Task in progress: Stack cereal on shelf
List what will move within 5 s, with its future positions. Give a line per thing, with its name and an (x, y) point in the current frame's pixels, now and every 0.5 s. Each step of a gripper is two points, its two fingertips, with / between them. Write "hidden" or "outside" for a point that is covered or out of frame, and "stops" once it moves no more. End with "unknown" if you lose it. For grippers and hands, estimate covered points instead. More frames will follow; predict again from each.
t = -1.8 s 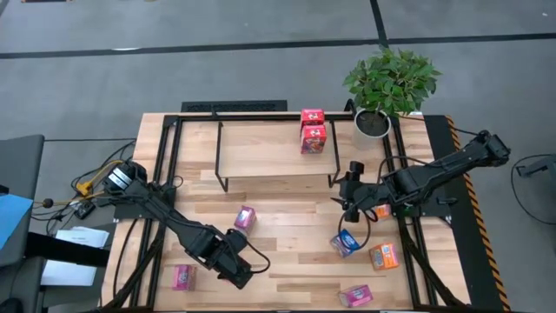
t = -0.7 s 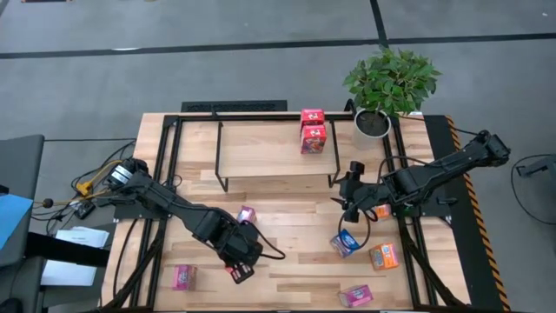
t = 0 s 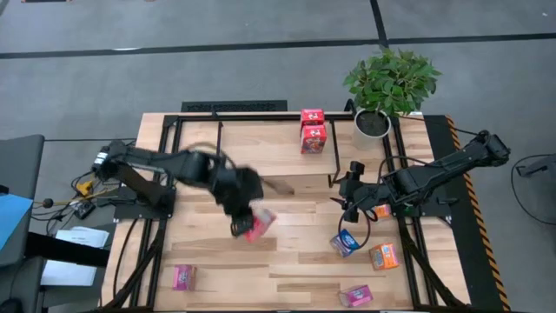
red cereal box: (258, 225) (265, 183) (271, 164) (268, 166) (268, 157) (268, 155) (269, 159) (266, 160) (260, 161) (256, 173) (260, 198)
robot's left gripper: (254, 222)/(254, 222) (259, 176)/(259, 176) (264, 153)/(264, 153) (261, 161)/(261, 161) (259, 155)/(259, 155) (260, 150)/(260, 150) (261, 154)/(261, 154) (263, 154)/(263, 154) (263, 153)/(263, 153) (262, 147)/(261, 150) (258, 155)/(257, 159)
robot's right gripper: (330, 198)/(332, 183) (330, 198)/(332, 183) (329, 193)/(332, 177) (328, 190)/(332, 175) (328, 190)/(332, 175) (327, 189)/(332, 174) (327, 189)/(332, 174) (327, 189)/(332, 174) (327, 189)/(332, 174) (327, 189)/(332, 174) (315, 195)/(317, 178)

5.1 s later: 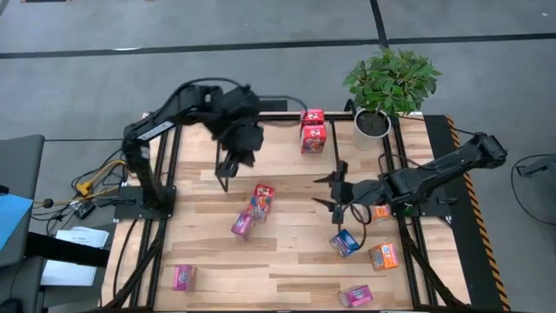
robot's left gripper: (255, 164)/(253, 168) (242, 203)/(240, 208) (234, 216)/(234, 217) (230, 224)/(230, 224) (229, 225)/(229, 225) (243, 206)/(242, 212) (249, 189)/(259, 203) (260, 180)/(274, 191) (258, 191)/(272, 199) (262, 196)/(277, 204) (261, 200)/(276, 207)
robot's right gripper: (311, 199)/(313, 182) (275, 205)/(277, 194) (267, 208)/(267, 208) (268, 210)/(268, 209) (274, 219)/(274, 217) (291, 210)/(291, 205) (311, 202)/(313, 188) (317, 205)/(319, 193) (320, 211)/(322, 196) stops

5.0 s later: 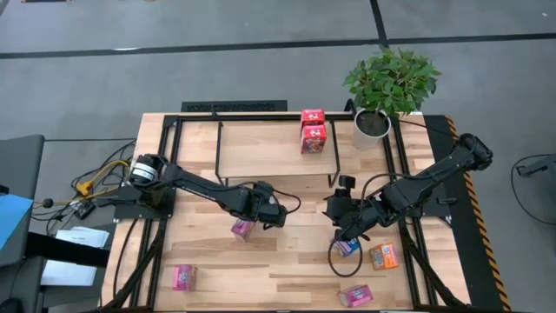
red cereal box: (265, 206) (268, 206) (269, 206) (278, 208) (304, 208) (325, 194) (311, 163) (307, 156) (306, 157) stops
robot's left gripper: (261, 200)/(275, 207) (262, 201)/(276, 209) (264, 204)/(273, 209) (274, 208)/(281, 213) (296, 201)/(301, 210) (324, 189)/(324, 201) (297, 159)/(299, 170) (297, 153)/(300, 163) (299, 156)/(303, 164) (297, 157)/(301, 165) (293, 154)/(301, 166)
robot's right gripper: (322, 213)/(323, 200) (322, 213)/(324, 202) (322, 212)/(323, 203) (326, 215)/(327, 207) (346, 208)/(347, 199) (351, 212)/(352, 203) (350, 215)/(351, 206) (347, 210)/(348, 201) stops

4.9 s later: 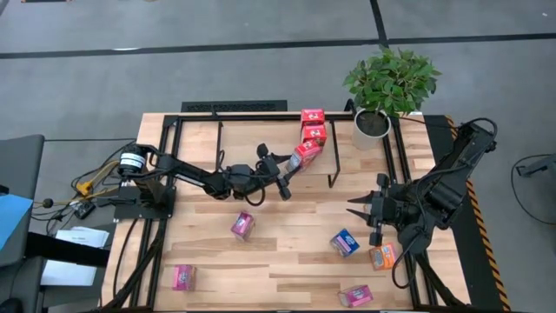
red cereal box: (304, 156) (294, 156) (293, 152) (295, 156) (292, 150) (292, 152) (292, 154) (293, 156) stops
robot's left gripper: (295, 155)/(301, 166) (288, 150)/(298, 164) (286, 146)/(297, 159) (290, 149)/(299, 163) (284, 144)/(295, 157) (285, 150)/(295, 164) (285, 152)/(293, 164) (289, 158)/(295, 167) (292, 162)/(296, 172) (293, 157)/(295, 168) (290, 154)/(292, 164)

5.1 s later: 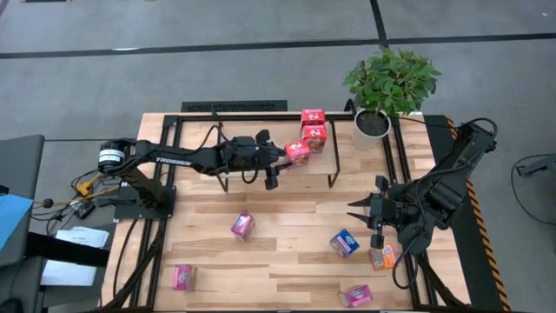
robot's left gripper: (290, 154)/(292, 164) (290, 159)/(292, 169) (289, 154)/(292, 169) (276, 151)/(279, 167) (280, 159)/(280, 160) (281, 157)/(281, 157) (282, 159)/(282, 159) (282, 159)/(282, 159) (284, 158)/(284, 158) stops
robot's right gripper: (347, 214)/(348, 205) (347, 214)/(348, 205) (347, 214)/(348, 205) (347, 215)/(348, 206) (346, 211)/(347, 202) (320, 192)/(321, 187) (305, 182)/(305, 182) (305, 176)/(306, 175) (304, 173)/(305, 173) (305, 169)/(306, 168) (306, 168)/(306, 167)

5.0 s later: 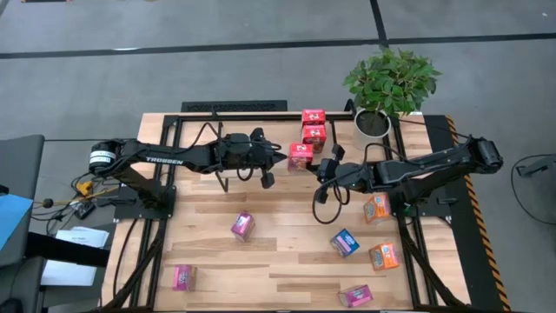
robot's left gripper: (287, 156)/(287, 156) (292, 164)/(292, 164) (293, 162)/(293, 162) (295, 160)/(295, 160) (296, 157)/(296, 157) (297, 154)/(297, 154) (297, 152)/(297, 152) stops
robot's right gripper: (306, 168)/(306, 167) (308, 167)/(308, 167) (311, 167)/(312, 167) (315, 164)/(316, 163) (316, 165)/(316, 164) (316, 166)/(316, 165) (317, 166)/(318, 165) (321, 164)/(322, 162) stops

